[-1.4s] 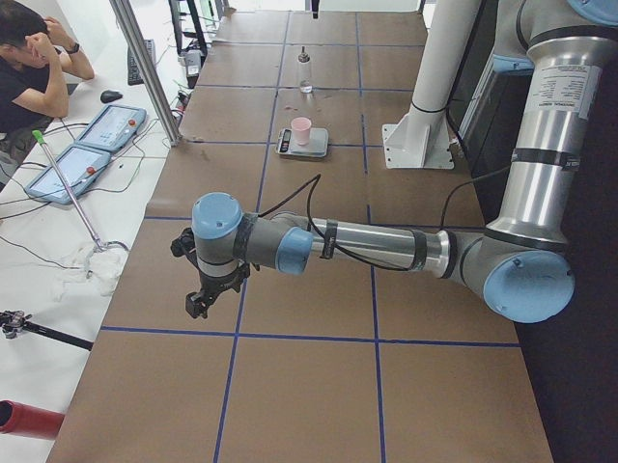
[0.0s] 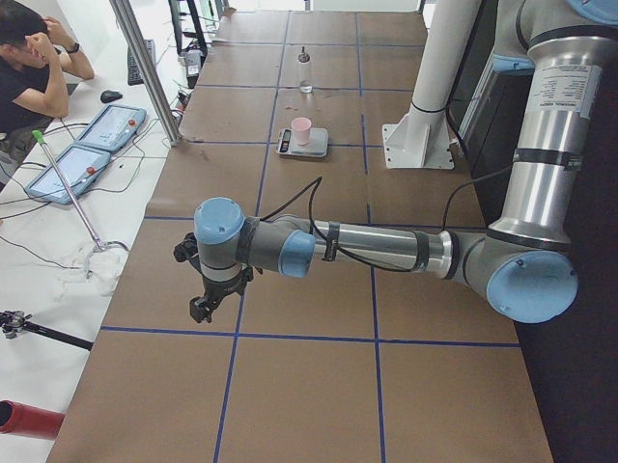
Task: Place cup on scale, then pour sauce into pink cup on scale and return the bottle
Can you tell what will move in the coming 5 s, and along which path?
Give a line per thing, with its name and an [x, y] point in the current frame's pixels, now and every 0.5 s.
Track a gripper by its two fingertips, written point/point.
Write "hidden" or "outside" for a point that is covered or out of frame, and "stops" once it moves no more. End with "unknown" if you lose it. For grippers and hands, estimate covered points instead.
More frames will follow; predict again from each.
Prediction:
robot's left gripper: [209, 319]/[239, 295] [227, 335]/[254, 308] [250, 354]/[273, 324] [258, 358]/[276, 325] [258, 354]/[270, 319] [256, 350]/[267, 315] stops

